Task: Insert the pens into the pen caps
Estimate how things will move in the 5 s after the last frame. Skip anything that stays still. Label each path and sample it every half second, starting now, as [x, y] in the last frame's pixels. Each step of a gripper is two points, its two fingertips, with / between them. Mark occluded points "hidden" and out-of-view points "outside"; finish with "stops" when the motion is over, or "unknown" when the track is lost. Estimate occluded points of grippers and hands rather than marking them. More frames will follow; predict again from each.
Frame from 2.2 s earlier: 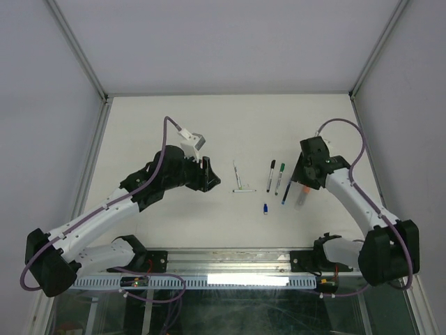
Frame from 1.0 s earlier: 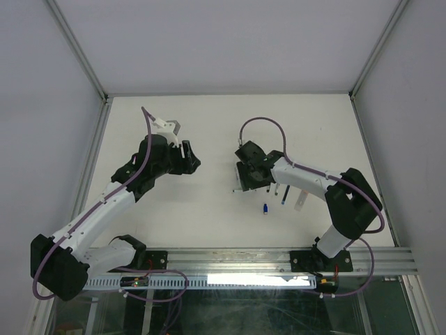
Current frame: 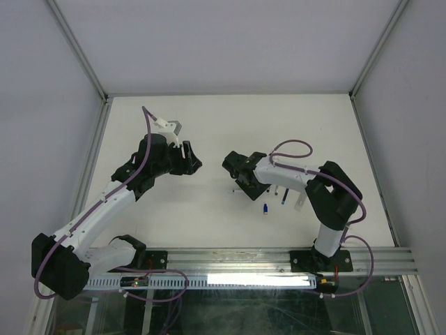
white pen with blue tip: [245, 191] [245, 191] [245, 199] [245, 204] [246, 206] [247, 204] [242, 203] [230, 199] [228, 199] hidden hidden
robot's left gripper: [187, 162]/[200, 162] [188, 161]/[200, 162] [189, 162]/[201, 163] [189, 162]/[201, 163] [193, 174]/[204, 173] [212, 195]/[222, 195] [223, 199]/[232, 199] [223, 200]/[232, 199] [220, 196]/[230, 197] [220, 203]/[230, 206] [223, 202]/[226, 203]
robot's right gripper: [246, 186]/[254, 194] [249, 189]/[251, 191] [247, 196]/[248, 196] [244, 207]/[247, 207] [245, 207]/[247, 207] [247, 205]/[250, 205] [246, 202]/[248, 203] [246, 199]/[249, 201] [248, 200]/[252, 202] [250, 201]/[253, 203] [251, 203]/[255, 204]

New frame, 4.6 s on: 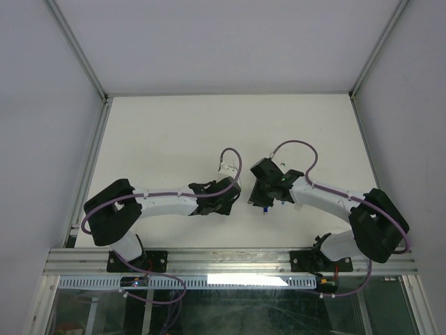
robot's left gripper: [220, 204]/[228, 207] [224, 202]/[227, 203] [229, 211]/[231, 212] [233, 215]/[236, 216] [231, 216]/[233, 217] [229, 215]/[237, 218] [234, 215]/[238, 218] [235, 215]/[240, 217] stops
robot's right gripper: [250, 201]/[253, 203] [252, 203]/[255, 204] [247, 202]/[252, 206] [237, 203]/[242, 208] [234, 210]/[234, 210] [236, 210]/[236, 210] [240, 208]/[240, 208] [243, 206]/[244, 206] [245, 206]/[245, 206] [242, 207]/[245, 210] [239, 210]/[242, 212]

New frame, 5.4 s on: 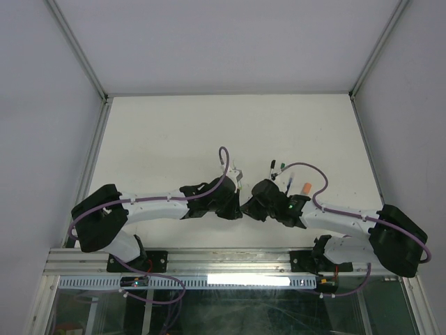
white pen with blue tip: hidden hidden [262, 188] [283, 190] [296, 192] [294, 193] [291, 195] [288, 196] [286, 196] stops
blue pen cap: hidden hidden [266, 209] hidden hidden hidden hidden hidden [226, 226] hidden hidden
robot's left gripper: [240, 214]/[241, 214] [237, 196]/[245, 199] [230, 194]/[240, 197] [250, 203]/[261, 205] [261, 206]/[274, 208] [261, 208]/[264, 209] [239, 214]/[242, 217] [225, 216]/[229, 223] [225, 205]/[237, 211] [236, 234]/[251, 236] [227, 233]/[243, 233]
robot's right gripper: [240, 209]/[241, 210] [253, 199]/[254, 199] [259, 190]/[260, 189] [294, 185]/[295, 185] [293, 194]/[294, 194] [292, 196]/[293, 197] [288, 196]/[289, 196] [284, 197]/[285, 197] [284, 198]/[285, 199] stops

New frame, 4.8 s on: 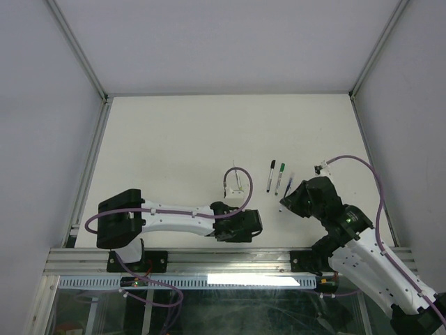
white pen with blue tip: [284, 199] [284, 199] [284, 199] [284, 200] [284, 200] [284, 200] [284, 200] [284, 202] [284, 202] [283, 203] [275, 198]
robot's left gripper: [229, 236]/[246, 236] [221, 230]/[237, 229] [219, 228]/[235, 227] [229, 232]/[246, 233] [224, 233]/[241, 233] [223, 226]/[240, 225] [223, 218]/[238, 216] [228, 217]/[233, 217] [231, 220]/[239, 221] [235, 221]/[237, 222] [228, 210]/[231, 211]
robot's right gripper: [283, 201]/[284, 202] [282, 202]/[283, 202] [282, 202]/[283, 203] [282, 202]/[283, 203] [282, 202]/[283, 203] [282, 202]/[283, 203] [282, 202]/[283, 203] [283, 204]/[283, 205] [283, 205]/[284, 205] [283, 205]/[284, 206] [273, 203]/[273, 203]

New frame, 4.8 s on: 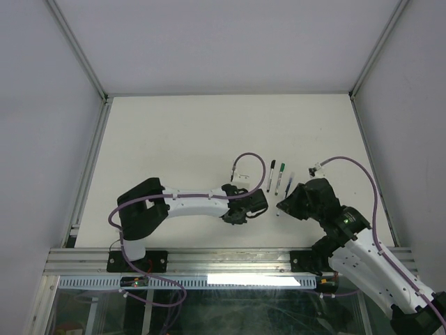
white pen with blue tip: [282, 203] [261, 187] [224, 200] [216, 197] [218, 191] [220, 188] [222, 187] [224, 187] [225, 187] [229, 188] [231, 185]
blue pen cap: hidden [224, 166] [217, 157] [221, 159] [224, 162] [224, 163] [226, 165] [228, 166] [230, 167] [232, 169] [234, 168]
robot's left gripper: [232, 218]/[235, 218] [223, 166]/[225, 166] [220, 153]/[222, 154] [221, 156]/[223, 157] [225, 159]/[226, 161] [225, 160]/[226, 161] [227, 161]/[228, 163] [227, 161]/[228, 163] [231, 164]/[232, 165] [233, 166]/[234, 168] [235, 166]/[236, 168]
robot's right gripper: [279, 205]/[280, 206] [257, 190]/[257, 190] [218, 201]/[218, 200] [211, 199]/[211, 198] [213, 193]/[213, 192] [216, 190]/[217, 189] [217, 190]/[217, 189] [219, 190]/[219, 189] [219, 190]/[220, 189] [225, 189]/[226, 189] [228, 187]/[228, 186]

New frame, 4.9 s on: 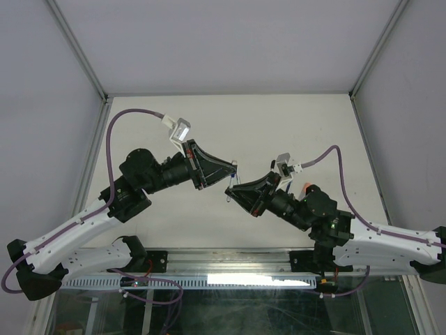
white pen with blue tip: [231, 186] [235, 179] [238, 177] [228, 187] [225, 190] [227, 189] [230, 183] [233, 169] [233, 154] [230, 145] [230, 143]
blue pen cap: [233, 169] [238, 162] [241, 161] [228, 170] [225, 172] [227, 172] [230, 166] [231, 153] [229, 138] [226, 130] [225, 128]
robot's left gripper: [235, 166]/[236, 168] [235, 163]/[237, 165] [231, 163]/[236, 171] [228, 161]/[235, 170] [228, 162]/[235, 170] [233, 165]/[235, 168] [236, 164]/[237, 165] [238, 151]/[239, 152] [237, 136]/[238, 137] [233, 128]/[235, 129] [234, 126]/[235, 127]
robot's right gripper: [227, 187]/[228, 187] [230, 183]/[231, 183] [234, 179]/[235, 178] [225, 190]/[226, 189] [222, 193]/[222, 192] [224, 192]/[225, 191] [227, 187]/[228, 186] [231, 170]/[232, 169] [231, 152]/[232, 151] [228, 142]/[229, 141] [227, 139]/[228, 138]

